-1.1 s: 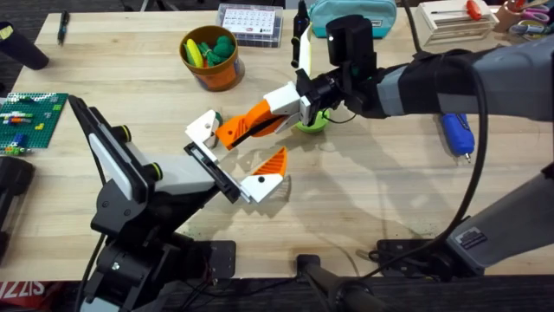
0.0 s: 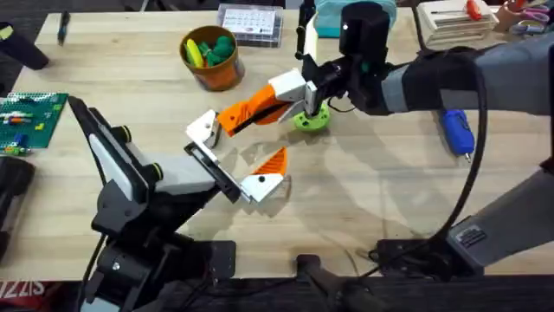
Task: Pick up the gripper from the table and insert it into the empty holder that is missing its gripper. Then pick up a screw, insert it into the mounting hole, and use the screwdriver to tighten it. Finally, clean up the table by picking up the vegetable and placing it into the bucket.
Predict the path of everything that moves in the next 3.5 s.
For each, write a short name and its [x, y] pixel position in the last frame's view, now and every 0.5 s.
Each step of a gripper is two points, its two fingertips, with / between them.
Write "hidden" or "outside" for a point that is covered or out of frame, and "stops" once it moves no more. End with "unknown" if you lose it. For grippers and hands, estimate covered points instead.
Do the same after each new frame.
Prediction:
orange gripper finger piece: [236, 117] [230, 125] [226, 122] [222, 119] [222, 119] [224, 118] [227, 118] [229, 118]
right gripper: [229, 133]/[234, 134] [221, 142]/[225, 143] [213, 142]/[217, 143] [204, 141]/[209, 143] [204, 141]/[209, 143] [206, 142]/[211, 144] [208, 144]/[213, 145] [210, 145]/[215, 146]

